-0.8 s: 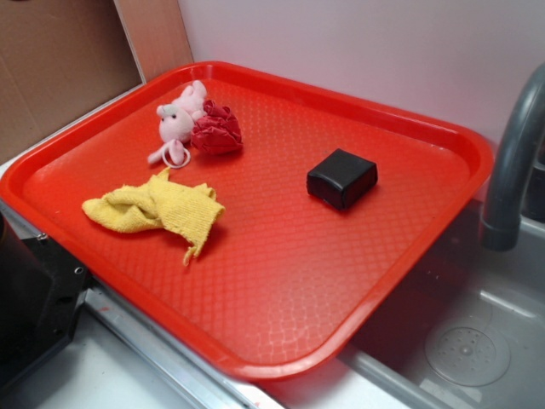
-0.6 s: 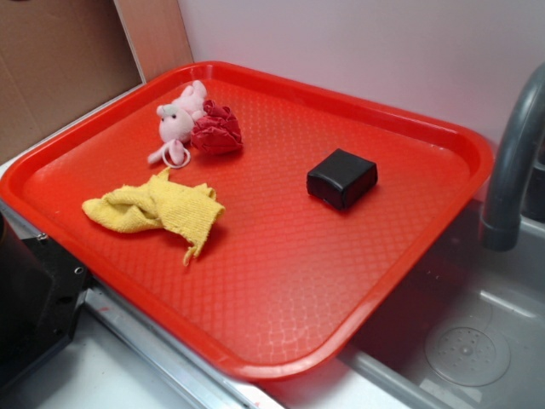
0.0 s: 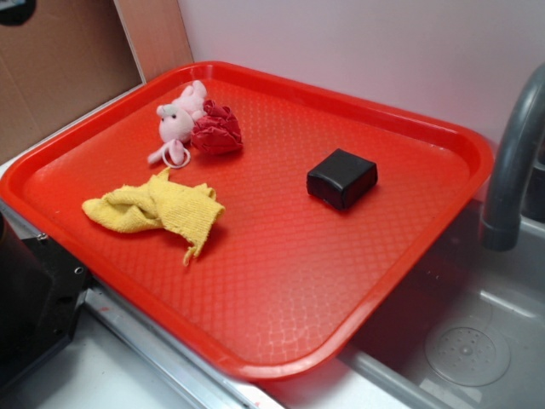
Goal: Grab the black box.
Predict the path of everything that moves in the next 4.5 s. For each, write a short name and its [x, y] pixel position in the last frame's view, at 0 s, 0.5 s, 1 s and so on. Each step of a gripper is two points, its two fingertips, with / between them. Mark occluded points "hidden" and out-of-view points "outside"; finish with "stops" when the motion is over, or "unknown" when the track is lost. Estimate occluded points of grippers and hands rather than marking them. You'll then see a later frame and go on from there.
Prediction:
black box: [341, 179] [341, 179] [341, 179] [341, 179] [341, 179] [341, 179] [341, 179] [332, 170] [315, 156] [299, 141]
robot's right gripper: outside/[37, 16] outside/[96, 29] [194, 4]/[154, 42] [257, 32]/[217, 80] [310, 88]/[273, 133] [349, 129]/[310, 168] [359, 145]/[322, 183] [370, 163]/[333, 199] [377, 178]/[340, 212] [336, 156]/[313, 191]

